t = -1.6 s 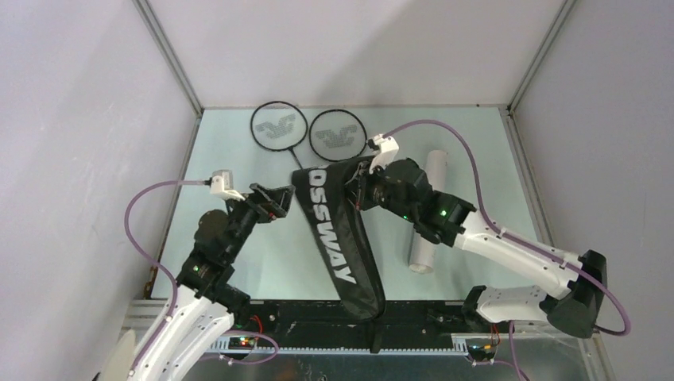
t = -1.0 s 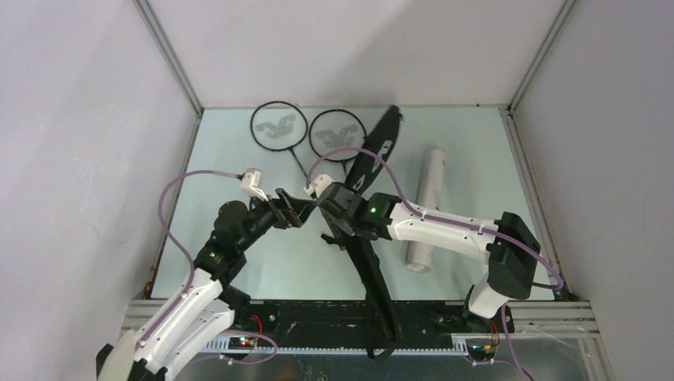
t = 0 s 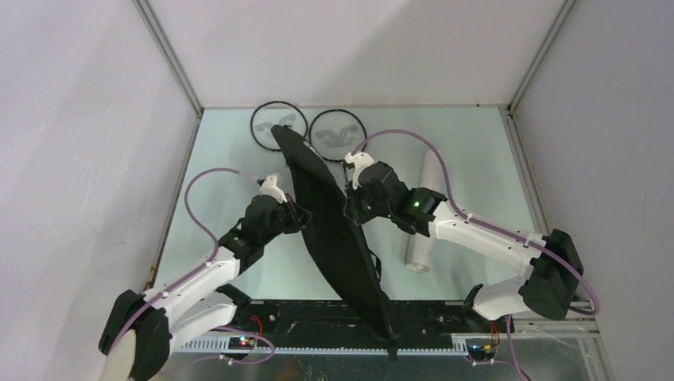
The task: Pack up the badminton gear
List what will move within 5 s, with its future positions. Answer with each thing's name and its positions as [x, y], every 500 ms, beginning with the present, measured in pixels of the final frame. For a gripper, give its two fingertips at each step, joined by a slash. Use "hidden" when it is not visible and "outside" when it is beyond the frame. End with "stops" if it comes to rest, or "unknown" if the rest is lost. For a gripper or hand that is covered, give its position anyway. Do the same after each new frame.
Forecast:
black Crossway racket bag: [336, 234] [275, 201] [234, 173] [262, 183] [282, 204] [289, 199] [293, 193] [292, 188] [295, 184] [295, 190] [293, 192]
black badminton racket: [345, 183] [345, 183] [345, 183] [345, 183] [347, 182] [359, 175] [361, 156] [358, 188] [352, 209] [337, 204] [319, 192]
robot's left gripper: [310, 213]/[310, 213] [259, 176]/[259, 176] [217, 161]/[217, 161] [254, 162]/[254, 162] [272, 170]/[272, 170] [279, 165]/[279, 165] [287, 157]/[287, 157] [286, 156]/[286, 156] [283, 150]/[283, 150] [291, 163]/[291, 163] [306, 173]/[306, 173]
robot's right gripper: [346, 210]/[346, 210] [346, 202]/[372, 190] [353, 200]/[379, 195] [344, 206]/[365, 201] [349, 201]/[360, 200] [363, 195]/[363, 195] [373, 178]/[373, 178] [372, 212]/[372, 212] [369, 238]/[369, 238] [334, 231]/[334, 231] [327, 207]/[327, 207]

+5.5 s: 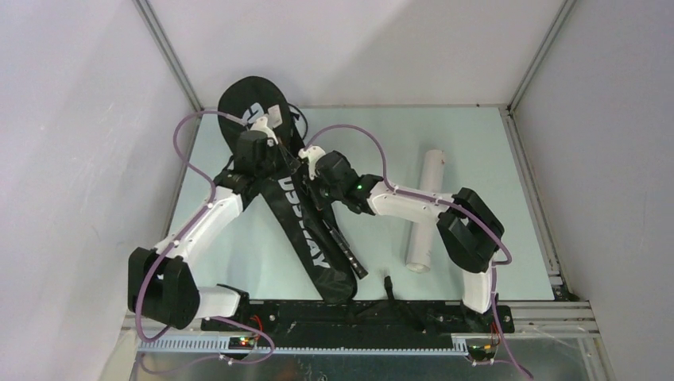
black Crossway racket bag: [284, 181] [308, 204] [307, 206] [306, 207] [298, 208] [297, 206] [297, 207] [288, 211] [261, 225] [256, 227] [268, 222]
black badminton racket: [299, 166] [299, 166] [299, 166] [299, 166] [299, 166] [299, 166] [299, 166] [299, 166] [299, 166] [308, 166] [332, 166]
black badminton racket: [297, 175] [311, 200] [310, 200] [309, 201] [302, 203] hidden hidden hidden hidden hidden hidden
robot's left gripper: [300, 164]/[300, 164] [295, 175]/[295, 175] [294, 177]/[294, 177] [293, 177]/[293, 177] [287, 180]/[287, 180] [287, 177]/[287, 177] [278, 179]/[278, 179] [268, 184]/[268, 184] [237, 201]/[237, 201] [229, 203]/[229, 203] [241, 194]/[241, 194]
robot's right gripper: [308, 199]/[308, 199] [313, 214]/[328, 201] [349, 269]/[362, 254] [350, 283]/[355, 277] [350, 279]/[353, 276] [338, 284]/[341, 281] [322, 282]/[333, 264] [332, 239]/[354, 222] [303, 214]/[324, 198] [321, 210]/[335, 201] [346, 209]/[349, 207]

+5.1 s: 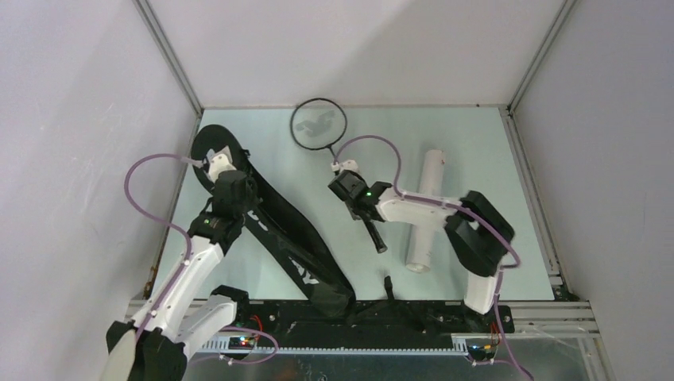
black Crossway racket bag: [272, 221] [293, 203] [307, 196] [308, 196] [306, 194] [303, 189] [304, 190] [306, 194] [310, 199] [315, 195] [320, 197]
black badminton racket: [339, 166] [372, 182] [372, 190] [372, 190] [372, 191] [371, 200] [359, 219] [345, 218] [330, 204] [320, 192] hidden
robot's left gripper: [249, 191]/[249, 191] [276, 170]/[276, 170] [292, 159]/[292, 159] [293, 160]/[293, 160] [289, 156]/[289, 156] [292, 150]/[292, 150] [294, 151]/[294, 151] [301, 158]/[301, 158] [313, 171]/[313, 171] [319, 165]/[319, 165] [314, 165]/[314, 165]
robot's right gripper: [360, 208]/[364, 206] [393, 234]/[398, 232] [380, 233]/[399, 228] [369, 196]/[373, 196] [384, 193]/[384, 193] [380, 216]/[380, 216] [367, 233]/[367, 233] [342, 228]/[342, 228] [327, 202]/[327, 202] [320, 192]/[320, 191] [315, 207]/[336, 194]

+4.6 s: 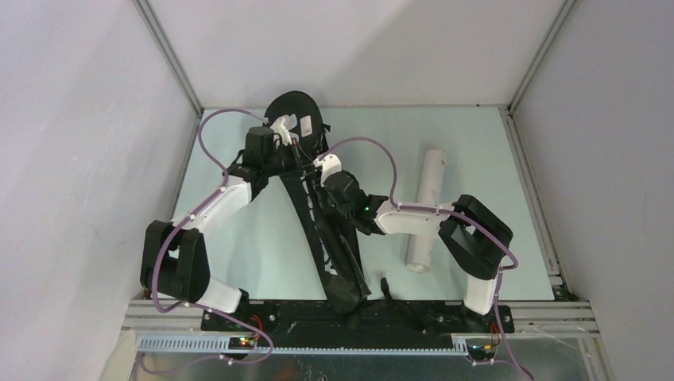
black Crossway racket bag: [317, 197] [321, 197] [325, 197] [329, 199] [333, 203] [336, 207] [337, 209] [328, 198] [320, 191] [335, 208] [351, 221]
black badminton racket: [320, 194] hidden hidden [332, 197] [333, 200] [336, 205] [331, 204] [324, 197] hidden hidden [346, 219]
white shuttlecock tube: [425, 211] [425, 211] [425, 211] [425, 211] [425, 211] [425, 211] [425, 211] [425, 211] [427, 211] [433, 212] [441, 212]
robot's left gripper: [318, 168]/[318, 168] [313, 163]/[313, 163] [316, 163]/[316, 163] [311, 165]/[311, 165] [291, 181]/[299, 179] [317, 232]/[331, 231] [310, 248]/[310, 248] [325, 232]/[325, 232] [354, 214]/[368, 216] [297, 158]/[328, 177] [279, 157]/[287, 195]
robot's right gripper: [316, 196]/[321, 194] [322, 205]/[348, 191] [346, 232]/[369, 221] [355, 229]/[355, 229] [361, 227]/[361, 227] [357, 234]/[357, 234] [374, 225]/[374, 225] [360, 203]/[360, 203] [351, 192]/[351, 192] [368, 199]/[368, 199] [386, 202]/[386, 202]

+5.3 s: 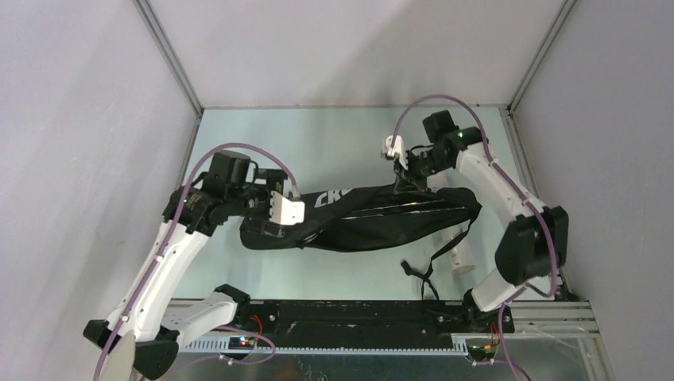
black Crossway racket bag: [356, 218] [349, 207] [348, 205] [347, 203] [348, 203] [348, 201] [348, 199] [348, 205] [354, 212] [360, 201] [366, 191]
robot's left gripper: [281, 181]/[279, 217] [280, 211]/[273, 242] [296, 219]/[292, 251] [296, 217]/[295, 249] [296, 223]/[293, 254] [291, 213]/[289, 241] [285, 214]/[285, 215] [285, 215]/[285, 215] [286, 219]/[286, 219] [288, 212]/[288, 212] [288, 214]/[288, 214]
robot's right gripper: [394, 191]/[394, 191] [400, 189]/[400, 189] [398, 182]/[398, 182] [398, 178]/[398, 178] [398, 179]/[398, 179] [398, 179]/[398, 179] [400, 180]/[400, 180] [373, 200]/[381, 179] [335, 202]/[340, 180] [323, 234]/[330, 208] [312, 222]/[321, 199]

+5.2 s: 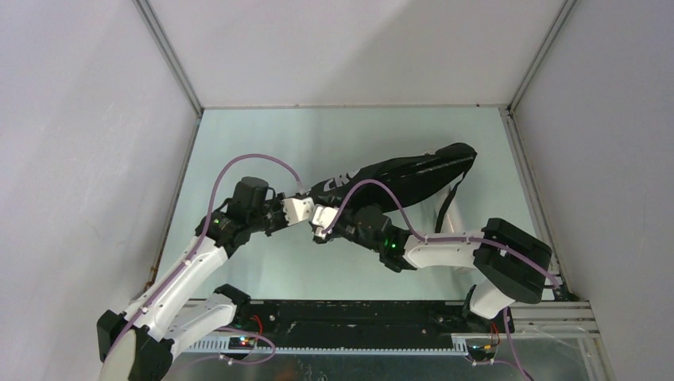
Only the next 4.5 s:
black Crossway racket bag: [369, 186] [368, 188] [373, 196] [369, 198] [351, 192] [341, 190] [337, 190] [332, 187] [317, 170] [320, 190]
robot's left gripper: [289, 214]/[289, 214] [287, 215]/[287, 215] [289, 217]/[289, 217] [289, 217]/[289, 217] [277, 210]/[277, 210] [267, 208]/[267, 208] [269, 207]/[269, 207] [264, 209]/[264, 209] [257, 189]/[257, 189] [268, 179]/[283, 211]
robot's right gripper: [309, 220]/[317, 198] [313, 204]/[313, 204] [327, 212]/[327, 211] [342, 215]/[342, 214] [393, 204]/[394, 203] [466, 180]/[466, 180] [469, 161]/[470, 161] [455, 144]/[484, 126] [435, 152]/[466, 135] [438, 160]/[472, 150]

